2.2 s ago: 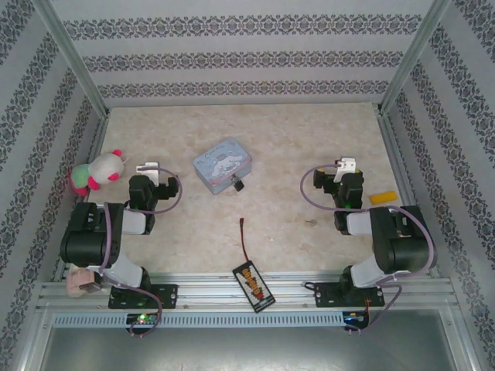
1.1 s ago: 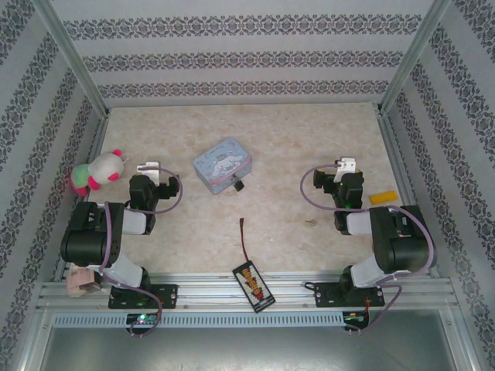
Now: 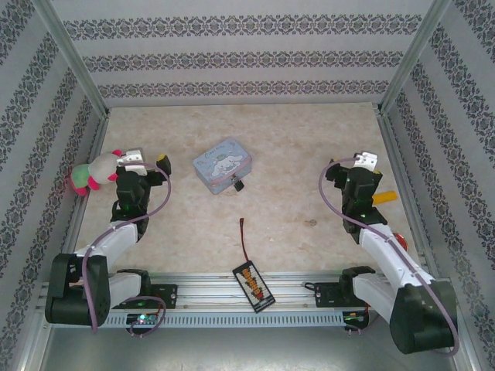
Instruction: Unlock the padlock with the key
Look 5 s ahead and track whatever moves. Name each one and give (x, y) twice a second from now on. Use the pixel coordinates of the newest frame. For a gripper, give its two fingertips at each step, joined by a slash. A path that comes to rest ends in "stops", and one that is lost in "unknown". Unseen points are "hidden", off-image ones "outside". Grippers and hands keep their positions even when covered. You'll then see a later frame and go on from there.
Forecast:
robot's left gripper: (134, 159)/(162, 155) (159, 148)/(186, 148) (162, 147)/(189, 147) (165, 148)/(191, 147) (165, 148)/(191, 147) (165, 149)/(191, 148) (165, 150)/(191, 149) (163, 151)/(189, 149) (162, 151)/(188, 149) (163, 148)/(190, 146) (179, 147)/(203, 152)
robot's right gripper: (338, 161)/(367, 169) (319, 189)/(348, 197) (314, 210)/(337, 217) (310, 220)/(324, 223) (309, 219)/(316, 221) (310, 220)/(316, 221) (309, 220)/(316, 222) (313, 223)/(315, 223) (308, 211)/(309, 211) (289, 189)/(289, 189) (272, 174)/(273, 174)

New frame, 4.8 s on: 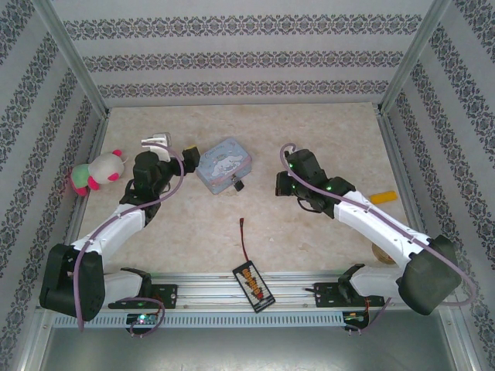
small metal key: hidden hidden (257, 169) (256, 169) (255, 168) (254, 167) (254, 166) (249, 181) (247, 185) (247, 181) (251, 170)
robot's left gripper: (168, 148)/(194, 147) (200, 152)/(221, 165) (233, 166)/(245, 180) (250, 167)/(258, 178) (255, 166)/(259, 172) (259, 170)/(259, 170) (252, 171)/(252, 171) (244, 187)/(244, 187) (243, 189)/(243, 189) (242, 190)/(242, 190) (234, 172)/(243, 200)
robot's right gripper: (280, 179)/(280, 179) (265, 172)/(266, 172) (259, 167)/(259, 167) (257, 166)/(258, 166) (257, 166)/(257, 166) (258, 166)/(259, 166) (266, 163)/(274, 161) (256, 176)/(262, 171) (245, 186)/(248, 182) (246, 184)/(246, 184) (256, 175)/(256, 175)

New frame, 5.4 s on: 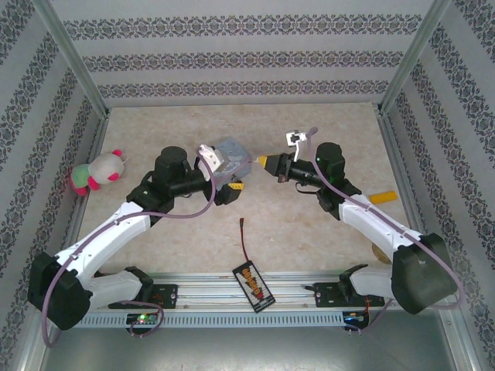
small metal key: (254, 162) (250, 155) (247, 151) (245, 149) (245, 149) (249, 155) (252, 182) stops
robot's left gripper: (228, 160)/(243, 185) (227, 143)/(236, 150) (234, 146)/(239, 151) (241, 150)/(243, 152) (242, 151)/(242, 151) (244, 155)/(244, 155) (247, 181)/(247, 181) stops
robot's right gripper: (259, 159)/(260, 159) (256, 153)/(256, 153) (254, 150)/(254, 150) (252, 148)/(252, 148) (250, 148)/(250, 148) (263, 152)/(265, 151) (257, 175)/(258, 171) (250, 179)/(251, 177) stops

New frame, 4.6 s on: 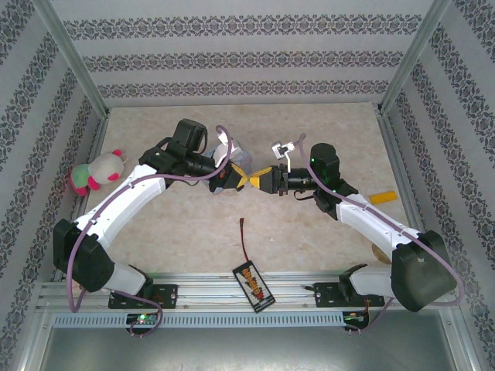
small metal key: (251, 182) (251, 180) (251, 178) (250, 179) (250, 179) (252, 177) (272, 180) (283, 182) stops
light blue tin box: (223, 165) (223, 165) (223, 165) (223, 165) (223, 165) (223, 165) (223, 165) (222, 165) (220, 163) (217, 160) (214, 157)
robot's left gripper: (246, 180)/(246, 180) (246, 179)/(246, 179) (246, 176)/(246, 176) (246, 178)/(246, 178) (246, 178)/(246, 178) (238, 165)/(247, 178) (233, 166)/(256, 173) (228, 187)/(254, 187) (218, 187)/(242, 186) (204, 179)/(227, 176) (210, 179)/(229, 177)
robot's right gripper: (250, 181)/(251, 179) (252, 181)/(252, 179) (252, 183)/(253, 181) (251, 182)/(253, 180) (251, 181)/(252, 180) (257, 179)/(257, 179) (276, 182)/(276, 182) (288, 187)/(288, 187) stops

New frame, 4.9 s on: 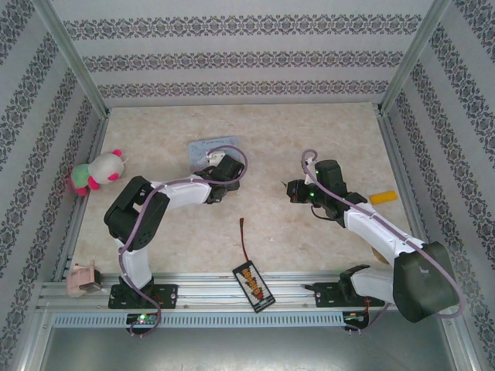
small metal key: (284, 184) (283, 182) (280, 182) (277, 184) (274, 184) (274, 184) (271, 186) (254, 200) (252, 197) (250, 193) (248, 191)
light blue tin box: (214, 158) (214, 157) (216, 155) (216, 154) (217, 153) (217, 152) (220, 153) (227, 158) stops
robot's left gripper: (210, 179)/(230, 177) (209, 180)/(226, 179) (215, 177)/(226, 177) (219, 176)/(226, 176) (215, 175)/(229, 174) (216, 173)/(224, 172) (223, 175)/(229, 174) (236, 181)/(242, 178) (239, 182)/(245, 179) stops
robot's right gripper: (287, 187)/(288, 188) (287, 186)/(287, 186) (284, 186)/(285, 186) (279, 188)/(279, 188) (278, 187)/(278, 187) (277, 187)/(278, 187) (275, 190)/(275, 190) (259, 203)/(259, 203) (255, 198)/(255, 198) (252, 194)/(253, 194) (251, 193)/(251, 193)

